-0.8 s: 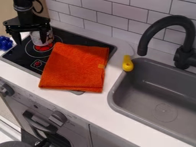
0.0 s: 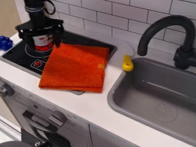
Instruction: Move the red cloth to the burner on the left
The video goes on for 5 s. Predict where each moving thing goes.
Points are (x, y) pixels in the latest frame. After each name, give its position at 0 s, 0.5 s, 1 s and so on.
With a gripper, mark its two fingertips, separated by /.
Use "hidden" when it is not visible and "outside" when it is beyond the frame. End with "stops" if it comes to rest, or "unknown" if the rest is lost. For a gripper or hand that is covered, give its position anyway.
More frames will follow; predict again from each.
red cloth: (76, 68) (76, 68) (75, 68) (75, 68) (70, 68) (63, 69) (57, 69) (48, 71) (39, 72) (31, 74) (31, 74)
black robot gripper: (32, 49)/(58, 47) (61, 57)/(74, 57) (65, 63)/(73, 62) (68, 68)/(73, 67) (63, 69)/(68, 69) (56, 70)/(60, 70) (50, 71)/(54, 71) (35, 71)/(45, 71) (20, 71)/(37, 70) (8, 69)/(31, 68) (13, 59)/(37, 58)

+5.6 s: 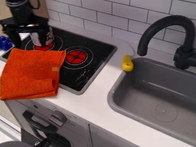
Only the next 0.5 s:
black robot gripper: (18, 47)/(43, 46) (22, 38)/(45, 40)

